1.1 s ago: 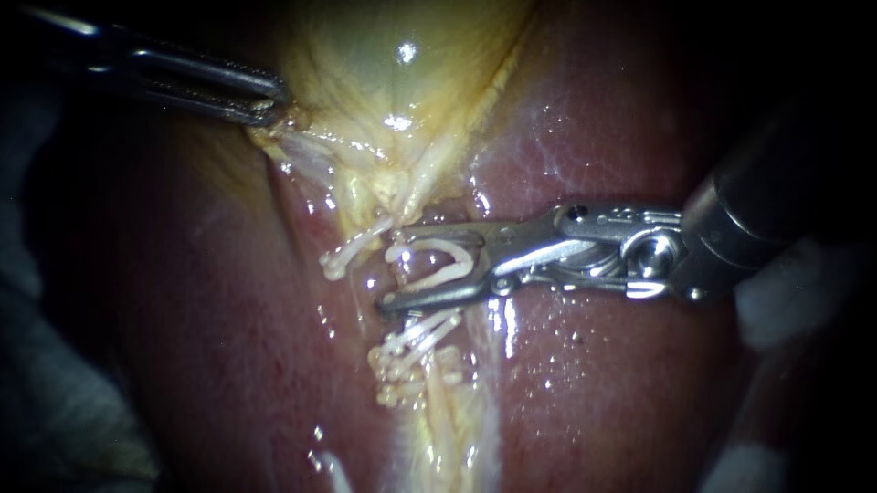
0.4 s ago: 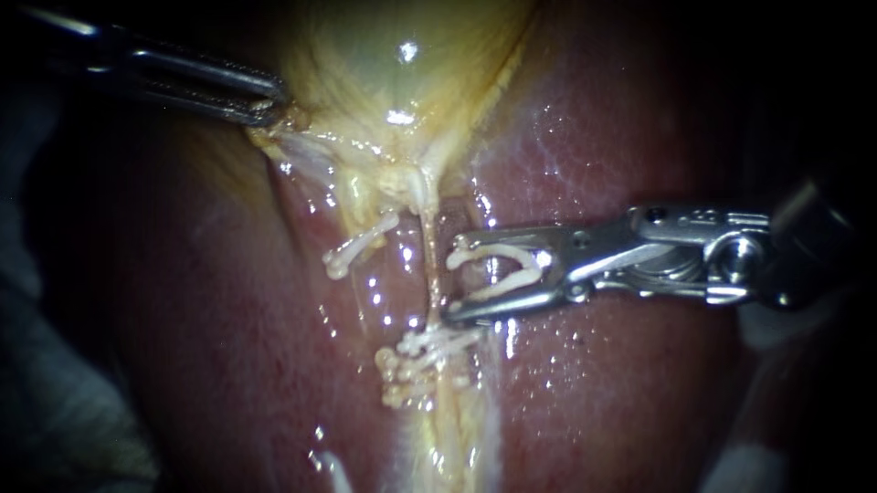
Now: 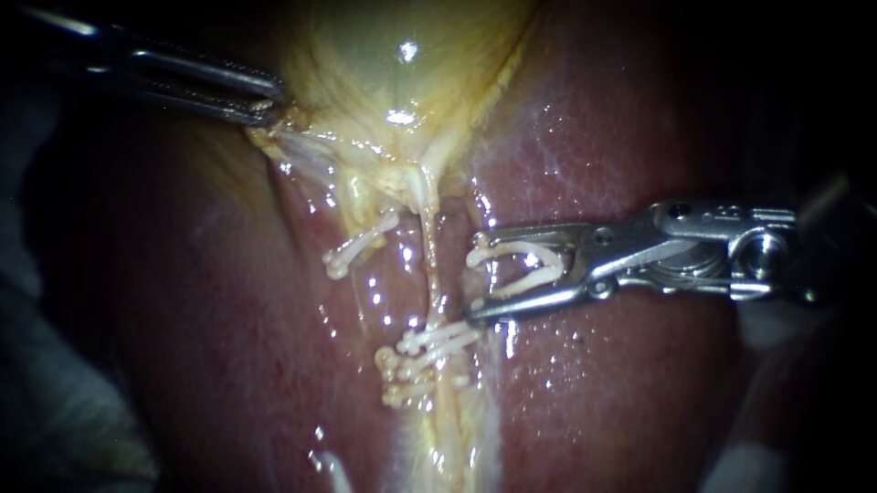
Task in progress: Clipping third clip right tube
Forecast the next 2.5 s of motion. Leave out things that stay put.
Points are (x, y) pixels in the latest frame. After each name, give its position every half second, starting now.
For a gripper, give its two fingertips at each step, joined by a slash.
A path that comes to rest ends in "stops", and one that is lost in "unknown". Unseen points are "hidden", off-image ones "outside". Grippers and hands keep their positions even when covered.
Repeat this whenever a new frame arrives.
white surgical clip: (518, 271) (507, 259) (489, 256) (438, 266) (421, 266) (418, 251)
right gripper: (474, 238)/(467, 315) (466, 227)/(456, 300) (451, 227)/(444, 293) (400, 234)/(384, 299) (381, 234)/(371, 301) (374, 235)/(362, 278)

